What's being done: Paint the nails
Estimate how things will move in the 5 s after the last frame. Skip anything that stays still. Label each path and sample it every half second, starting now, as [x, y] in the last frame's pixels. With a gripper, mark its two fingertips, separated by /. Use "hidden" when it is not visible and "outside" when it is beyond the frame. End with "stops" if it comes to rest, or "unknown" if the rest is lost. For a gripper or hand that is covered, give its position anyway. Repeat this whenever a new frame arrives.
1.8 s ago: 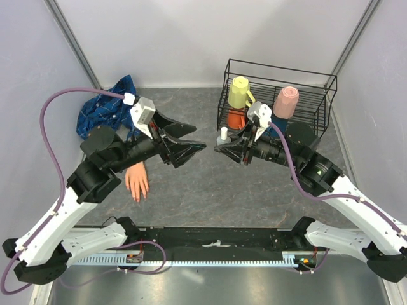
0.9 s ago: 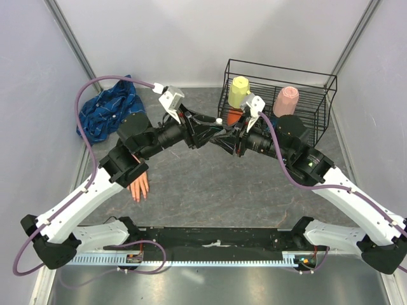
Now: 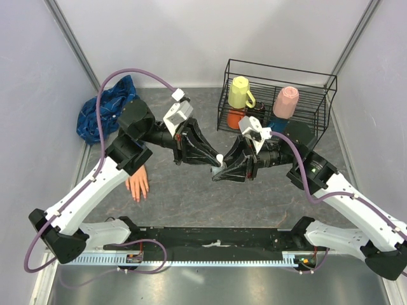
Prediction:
nail polish bottle with white cap: [219, 166] [217, 147] [216, 134] [217, 132] [217, 132] [223, 162] [220, 152] [218, 136] [218, 136] [219, 141] [222, 166]
robot's left gripper: [221, 160]/[220, 162] [199, 122]/[208, 138] [214, 122]/[220, 127] [214, 121]/[220, 126] [220, 125]/[221, 126] [227, 157]/[227, 157] [215, 132]/[220, 152] [204, 119]/[211, 127] [215, 123]/[221, 128] [224, 134]/[224, 134] [225, 167]/[223, 170]
robot's right gripper: [213, 177]/[211, 171] [209, 152]/[211, 146] [210, 143]/[213, 139] [211, 141]/[214, 137] [212, 142]/[215, 137] [217, 171]/[217, 164] [213, 165]/[214, 159] [212, 146]/[214, 141] [212, 145]/[215, 140] [213, 149]/[216, 143] [216, 184]/[214, 177]

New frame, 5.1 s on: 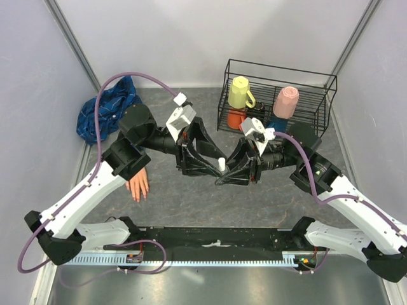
nail polish bottle with white cap: [223, 170] [217, 143] [216, 137] [222, 147] [220, 176] [218, 148] [219, 136] [221, 146] [223, 166] [221, 154] [218, 144]
robot's left gripper: [226, 159]/[222, 173] [204, 126]/[214, 138] [212, 125]/[219, 131] [223, 135]/[223, 135] [223, 169]/[222, 171] [207, 132]/[213, 147] [215, 124]/[221, 130] [225, 131]/[225, 131] [225, 168]/[224, 169] [210, 134]/[215, 145] [217, 129]/[221, 135]
robot's right gripper: [216, 181]/[214, 174] [211, 151]/[213, 146] [211, 146]/[213, 141] [214, 150]/[216, 145] [215, 188]/[213, 181] [211, 155]/[212, 150] [213, 143]/[215, 138] [215, 146]/[217, 141] [217, 186]/[215, 179] [213, 156]/[214, 150] [212, 152]/[214, 146]

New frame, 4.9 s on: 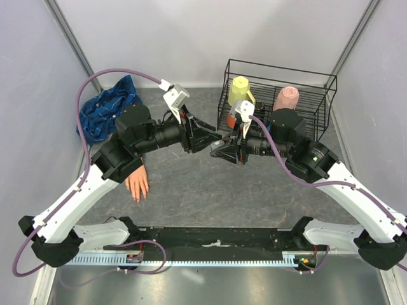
nail polish bottle with white cap: [218, 142] [221, 151] [221, 172] [217, 144] [216, 136] [220, 162] [221, 169] [219, 156] [219, 149] [220, 148] [236, 145]
robot's left gripper: [216, 129]/[221, 135] [226, 148]/[226, 148] [224, 158]/[220, 172] [204, 126]/[212, 135] [212, 125]/[218, 131] [224, 148]/[224, 148] [220, 158]/[214, 176] [212, 131]/[217, 142] [216, 141]/[219, 146] [218, 143]/[219, 145] [230, 141]/[232, 142]
robot's right gripper: [212, 152]/[214, 147] [215, 163]/[215, 157] [216, 182]/[214, 175] [211, 149]/[213, 144] [212, 145]/[214, 140] [217, 162]/[218, 156] [217, 178]/[216, 172] [213, 159]/[215, 154] [214, 158]/[216, 152] [215, 159]/[217, 153] [240, 148]/[262, 137]

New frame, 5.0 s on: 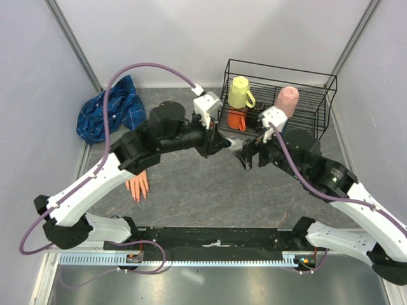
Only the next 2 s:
nail polish bottle with white cap: [235, 144] [255, 153] [268, 167] [265, 173] [261, 178]
robot's left gripper: [228, 141]/[230, 142] [253, 150]/[255, 152] [268, 164]/[269, 165] [263, 173]/[265, 174] [261, 173]/[265, 177]
robot's right gripper: [236, 150]/[256, 137] [297, 142]/[322, 148] [300, 143]/[325, 149] stops

